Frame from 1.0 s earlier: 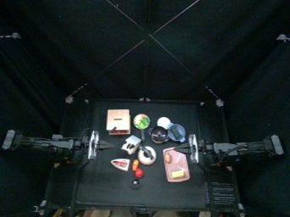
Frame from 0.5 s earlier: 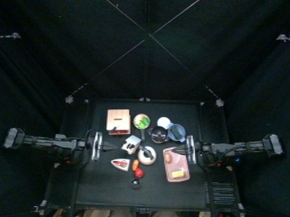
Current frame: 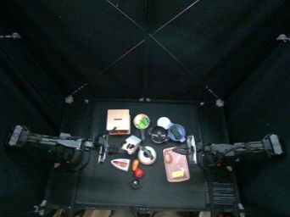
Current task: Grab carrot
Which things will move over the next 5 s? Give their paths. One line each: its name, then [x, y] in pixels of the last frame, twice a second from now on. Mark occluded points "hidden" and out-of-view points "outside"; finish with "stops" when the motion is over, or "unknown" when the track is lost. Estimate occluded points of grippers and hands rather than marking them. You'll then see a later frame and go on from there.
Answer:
robot's left gripper: [118, 152] [123, 152] [133, 155] [136, 150] [138, 154] [139, 158] [139, 161] [138, 165] stops

